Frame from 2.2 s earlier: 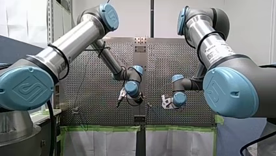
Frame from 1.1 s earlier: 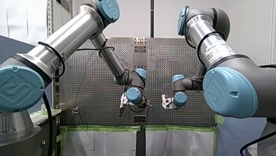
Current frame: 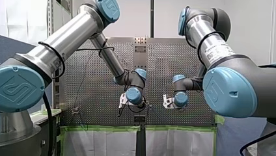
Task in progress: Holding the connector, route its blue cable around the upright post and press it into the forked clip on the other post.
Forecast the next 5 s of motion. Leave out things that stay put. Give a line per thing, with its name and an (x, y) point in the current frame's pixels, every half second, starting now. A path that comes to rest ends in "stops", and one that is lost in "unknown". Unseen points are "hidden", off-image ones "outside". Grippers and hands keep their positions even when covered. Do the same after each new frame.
robot's left gripper: (142, 104) (142, 104) (141, 104) (141, 104) (140, 104) (140, 104) (140, 105) (144, 105) (141, 103) (142, 104) (135, 106)
robot's right gripper: (178, 105) (181, 105) (182, 105) (179, 108) (174, 107) (174, 107) (174, 107) (172, 107) (170, 100) (167, 102) (165, 103)

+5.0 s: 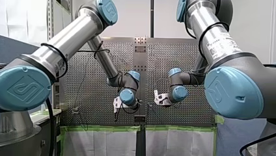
robot's left gripper: (135, 106) (136, 104) (135, 103) (137, 107) (137, 106) (137, 106) (138, 108) (139, 112) (141, 112) (141, 110) (141, 109)
robot's right gripper: (165, 103) (162, 103) (161, 103) (160, 103) (160, 103) (161, 103) (164, 103) (165, 107) (167, 106) (169, 105) (171, 108)

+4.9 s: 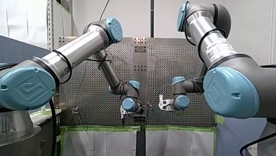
robot's left gripper: (142, 110) (142, 109) (142, 110) (141, 106) (139, 107) (139, 110) (141, 107) (145, 112) (146, 107) stops
robot's right gripper: (171, 107) (172, 107) (175, 106) (178, 106) (178, 106) (178, 106) stops

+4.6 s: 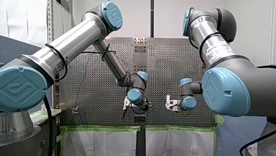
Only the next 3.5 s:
robot's left gripper: (146, 107) (146, 104) (141, 94) (138, 88) (135, 80) (129, 72) (124, 75) (118, 89)

